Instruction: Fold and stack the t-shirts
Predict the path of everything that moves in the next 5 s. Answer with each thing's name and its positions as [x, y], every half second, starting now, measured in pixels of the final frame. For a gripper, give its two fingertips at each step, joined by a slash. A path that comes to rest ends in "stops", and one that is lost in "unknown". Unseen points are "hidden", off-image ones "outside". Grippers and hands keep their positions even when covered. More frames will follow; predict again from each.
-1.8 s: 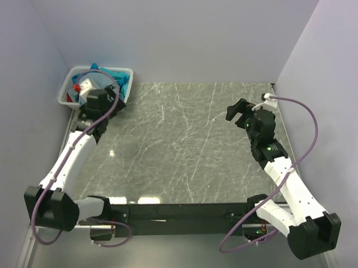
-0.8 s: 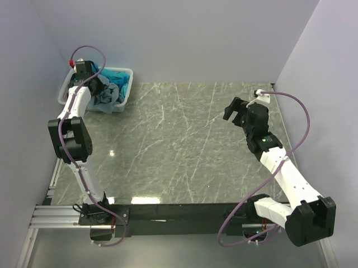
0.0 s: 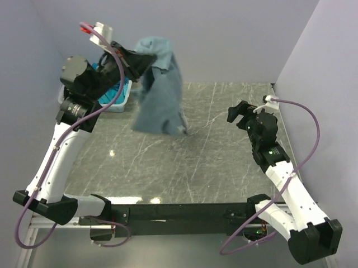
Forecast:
grey-blue t-shirt: [160, 93] [183, 128] [182, 137] [182, 137] [182, 137] [181, 134] [182, 112] [189, 100] [194, 100] [200, 71] [197, 96]
robot's left gripper: [154, 54]/[155, 54] [151, 85]/[169, 82] [140, 128]/[157, 123] [140, 162]/[155, 156] [153, 157]/[153, 157] [150, 154]/[150, 154] [143, 96]/[143, 96] [105, 47]/[105, 47] [131, 18]/[131, 18] [146, 18]/[146, 18] [158, 85]/[158, 85]
robot's right gripper: [231, 108]/[248, 113] [234, 110]/[251, 117] [231, 114]/[248, 122] [227, 130]/[242, 138] [222, 146]/[235, 153] [220, 152]/[220, 152] [232, 97]/[232, 97] [285, 63]/[285, 63] [280, 35]/[280, 35] [261, 29]/[261, 29] [254, 98]/[254, 98]

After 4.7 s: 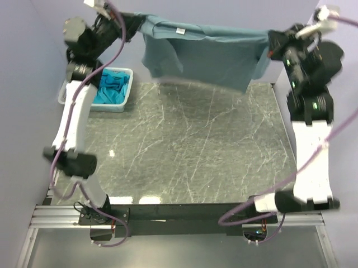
grey-blue t-shirt: [204, 53] [193, 117] [190, 129] [190, 130] [190, 130] [190, 130] [194, 141] stops
robot's left gripper: [143, 17]/[143, 17] [163, 129]/[171, 130] [152, 140]/[167, 138] [149, 136]/[165, 132] [150, 130]/[167, 125] [152, 149]/[168, 143] [172, 176]/[190, 177] [149, 114]/[168, 108] [147, 92]/[162, 84] [156, 98]/[168, 90] [149, 115]/[163, 108]
robot's right gripper: [272, 31]/[272, 31] [244, 130]/[246, 131] [240, 132]/[254, 141] [225, 113]/[238, 119] [222, 115]/[235, 121] [215, 119]/[228, 124] [214, 121]/[228, 126] [224, 124]/[240, 131] [229, 132]/[245, 140] [238, 132]/[253, 142] [238, 129]/[252, 139]

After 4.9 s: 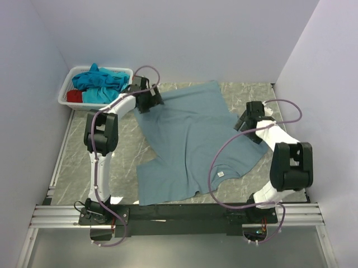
grey-blue t-shirt: [195, 142] [195, 142] [197, 145] [194, 149] [194, 150] [194, 150] [192, 150] [201, 138] [205, 132] stops
robot's left gripper: [150, 111]/[164, 104] [149, 122]/[164, 115] [158, 146]/[173, 139] [160, 146]/[179, 142] [139, 107]/[157, 100] [142, 115]/[159, 110] [144, 142]/[160, 137] [148, 138]/[164, 132] [146, 119]/[162, 113] [122, 150]/[139, 140] [121, 168]/[135, 156]
robot's right gripper: [239, 131]/[254, 140] [231, 123]/[245, 132] [219, 112]/[233, 119] [201, 102]/[215, 106] [223, 120]/[240, 126] [227, 145]/[242, 153] [226, 136]/[241, 144] [228, 111]/[241, 118] [229, 96]/[242, 103] [243, 116]/[257, 127] [237, 119]/[250, 130]

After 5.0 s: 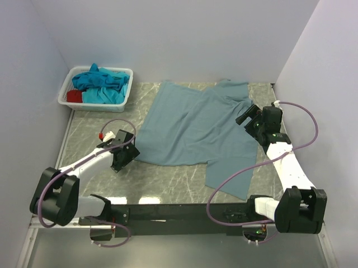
grey-blue t-shirt: [205, 132] [205, 132] [205, 132] [205, 132] [204, 132] [203, 132] [203, 132] [200, 128] [199, 114] [204, 114] [196, 128]
robot's left gripper: [121, 167]/[135, 156] [127, 161]/[135, 154] [134, 155]/[134, 155] [133, 156]/[133, 156] [129, 151]/[129, 151] [125, 151]/[125, 151] [126, 149]/[126, 149] [125, 146]/[125, 146] [125, 131]/[125, 131] [111, 83]/[111, 83] [56, 37]/[56, 37]
robot's right gripper: [237, 119]/[250, 130] [236, 120]/[248, 131] [235, 121]/[247, 132] [220, 139]/[236, 146] [219, 173]/[237, 180] [221, 189]/[238, 197] [224, 193]/[229, 195] [230, 172]/[230, 172] [249, 136]/[249, 136] [292, 103]/[292, 103] outside

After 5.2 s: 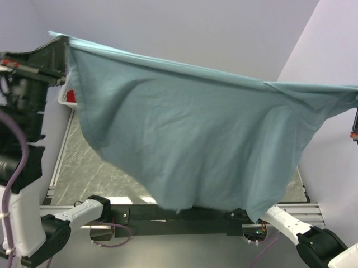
grey-blue t-shirt: [193, 133] [197, 129] [201, 134] [201, 133] [200, 137] [200, 139] stops
robot's left gripper: [65, 34]/[65, 34] [127, 51]/[127, 51] [147, 83]/[147, 83] [149, 77]/[149, 77] [146, 91]/[146, 91] [143, 101]/[143, 101] [138, 106]/[147, 99] [137, 91]/[152, 84] [126, 102]/[142, 94] [130, 104]/[145, 96] [122, 105]/[137, 96]
robot's right gripper: outside [293, 47]/[293, 47] [243, 72]/[243, 72] [241, 80]/[241, 80] [243, 100]/[243, 100] [243, 115]/[243, 115] [234, 133]/[247, 137] [219, 132]/[233, 133] [211, 139]/[224, 139] [216, 137]/[226, 138] [221, 138]/[222, 138]

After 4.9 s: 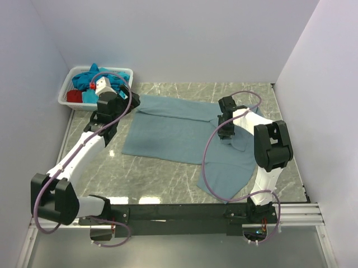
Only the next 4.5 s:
robot's left gripper: [123, 105]/[138, 95] [119, 109]/[133, 99] [123, 114]/[137, 104] [123, 136]/[137, 126] [123, 142]/[136, 131] [123, 140]/[136, 129] [123, 139]/[136, 128] [124, 140]/[137, 129] [123, 143]/[137, 131] [120, 157]/[133, 145]
robot's right gripper: [221, 138]/[222, 138] [214, 135]/[214, 135] [205, 136]/[217, 137] [222, 140]/[233, 144] [224, 149]/[232, 152] [228, 150]/[229, 150] [232, 149]/[233, 149] [235, 151]/[235, 151] [231, 146]/[247, 152] [221, 150]/[237, 153]

